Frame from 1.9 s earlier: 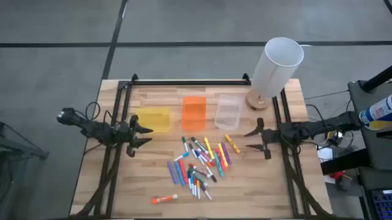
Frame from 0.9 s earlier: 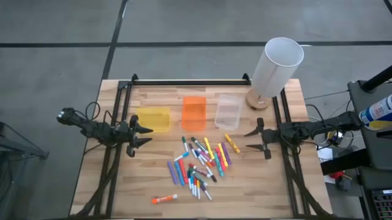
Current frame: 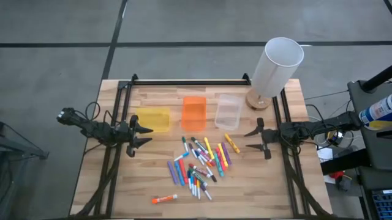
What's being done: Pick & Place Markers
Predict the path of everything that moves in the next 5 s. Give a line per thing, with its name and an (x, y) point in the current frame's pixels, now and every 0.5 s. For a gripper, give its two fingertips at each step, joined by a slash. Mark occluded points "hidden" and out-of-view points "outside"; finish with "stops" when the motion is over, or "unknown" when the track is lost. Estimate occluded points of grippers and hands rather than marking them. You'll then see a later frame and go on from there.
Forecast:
robot's right gripper: (245, 146)/(244, 137) (247, 149)/(244, 143) (243, 135)/(243, 132) (234, 148)/(237, 145) (232, 149)/(238, 144) (232, 147)/(238, 142) (233, 149)/(238, 144) (234, 149)/(235, 147) (228, 139)/(229, 138) (228, 118)/(230, 117) (229, 117)/(230, 116)

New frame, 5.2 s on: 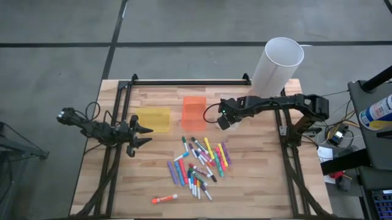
purple marker: (226, 153) (226, 153) (226, 153) (226, 153) (226, 153) (226, 153) (228, 153) (229, 145) (229, 129) (230, 110) (229, 112)
robot's right gripper: (230, 119)/(232, 118) (229, 118)/(232, 117) (226, 119)/(229, 117) (217, 136)/(220, 133) (222, 152)/(226, 149) (224, 154)/(230, 151) (226, 155)/(230, 152) (227, 154)/(228, 153) (226, 129)/(228, 127) (226, 109)/(228, 108) (226, 114)/(228, 113)

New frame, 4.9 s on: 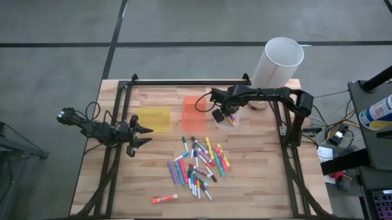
purple marker: (229, 112) hidden hidden hidden (219, 116) stops
yellow marker: (223, 156) (223, 156) (223, 156) (223, 156) (223, 156) (223, 156) (224, 156) (227, 152) (225, 141) (227, 127) (228, 116)
robot's right gripper: (226, 113)/(228, 112) (225, 115)/(228, 113) (222, 120)/(226, 117) (217, 132)/(221, 128) (218, 146)/(222, 142) (219, 150)/(223, 147) (220, 151)/(224, 149) (220, 151)/(222, 150) (219, 131)/(220, 130) (224, 109)/(226, 108) (225, 110)/(227, 109)

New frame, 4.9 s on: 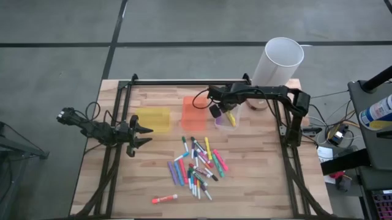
pink marker: (221, 160) (221, 160) (221, 160) (221, 160) (221, 160) (221, 160) hidden hidden hidden (228, 115) (229, 117)
robot's right gripper: (225, 109)/(226, 108) (224, 112)/(227, 111) (222, 116)/(227, 113) (216, 141)/(219, 138) (221, 159)/(224, 156) (221, 163)/(225, 159) (223, 164)/(227, 161) (223, 158)/(224, 157) (228, 133)/(229, 132) (228, 115)/(230, 114) (229, 119)/(232, 117)

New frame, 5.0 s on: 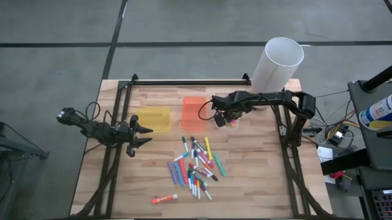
teal marker: (219, 165) (222, 164) (221, 164) (221, 164) (222, 164) (222, 164) (223, 158) (226, 128) (229, 113) stops
robot's right gripper: (229, 119)/(232, 117) (226, 120)/(231, 118) (223, 143)/(226, 140) (212, 161)/(216, 159) (215, 166)/(220, 163) (220, 168)/(225, 164) (223, 163)/(224, 162) (225, 129)/(227, 128) (229, 113)/(231, 112) (228, 117)/(230, 116) (227, 117)/(230, 115)

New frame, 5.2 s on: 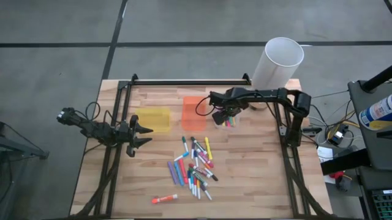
yellow marker: (208, 149) (208, 149) (208, 149) (208, 149) (209, 149) (210, 149) (214, 140) (220, 130) (224, 122) (229, 114) (230, 114)
robot's right gripper: (226, 118)/(231, 115) (215, 124)/(221, 120) (204, 140)/(209, 136) (203, 149)/(209, 146) (206, 151)/(211, 148) (209, 152)/(212, 150) (213, 145)/(215, 144) (220, 120)/(222, 118) (230, 113)/(231, 111) (231, 116)/(232, 114) (230, 116)/(232, 114)

